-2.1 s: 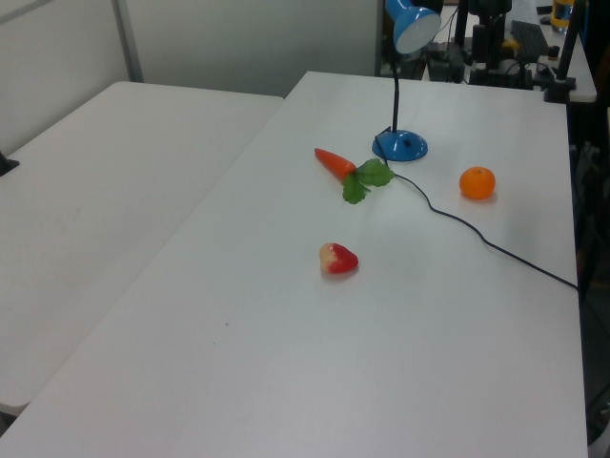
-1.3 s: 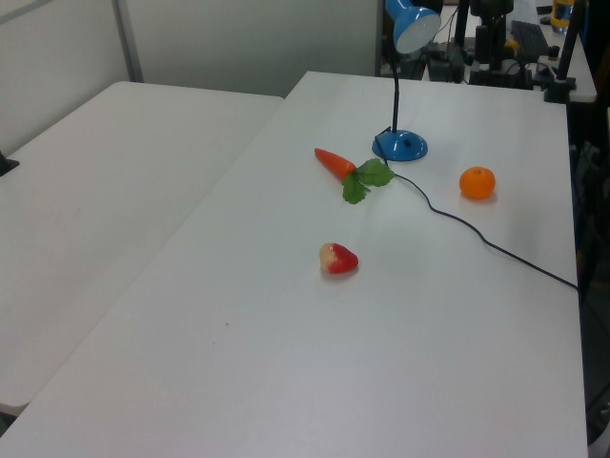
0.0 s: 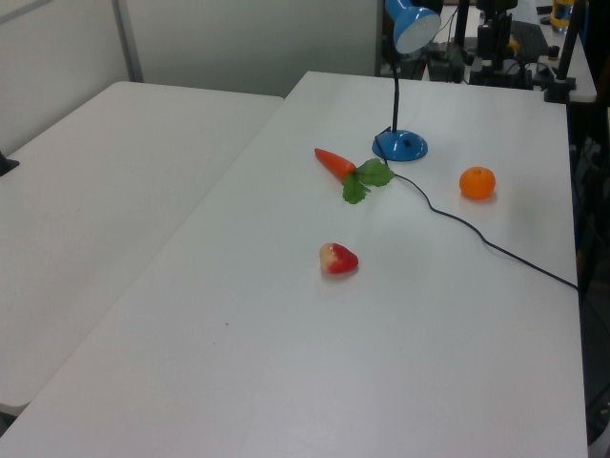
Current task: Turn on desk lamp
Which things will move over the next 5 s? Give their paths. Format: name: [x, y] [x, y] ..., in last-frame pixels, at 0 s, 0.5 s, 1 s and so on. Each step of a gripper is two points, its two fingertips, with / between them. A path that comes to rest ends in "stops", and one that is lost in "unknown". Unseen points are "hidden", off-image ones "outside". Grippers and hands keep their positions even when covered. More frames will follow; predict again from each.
gripper: [497, 69]/[488, 77] [478, 78]/[478, 78] [470, 88]/[470, 88] [462, 105]/[462, 105] [451, 108]/[451, 109] [439, 114]/[438, 114] [431, 121]/[431, 121] [422, 124]/[421, 124] [411, 126]/[411, 126] [403, 132]/[402, 132] [399, 134]/[399, 134]

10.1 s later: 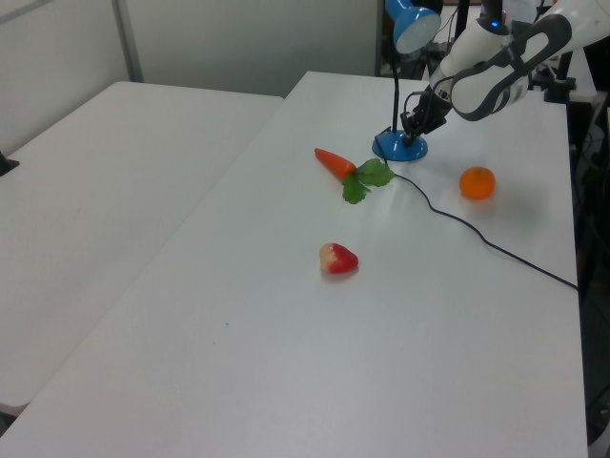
gripper: [406, 143]/[406, 143] [406, 143]/[405, 143] [406, 142]/[406, 142] [406, 142]/[406, 142] [404, 140]/[404, 140] [404, 139]/[404, 139] [402, 138]/[401, 138] [396, 135]/[396, 135] stops

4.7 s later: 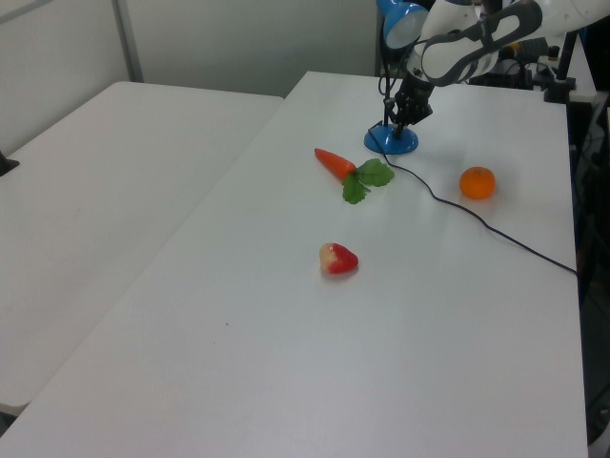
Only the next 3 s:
gripper: [396, 135]/[395, 135] [395, 134]/[395, 134] [399, 136]/[398, 136] [407, 130]/[406, 130] [412, 133]/[412, 133] [429, 140]/[414, 146] [438, 126]/[420, 140]

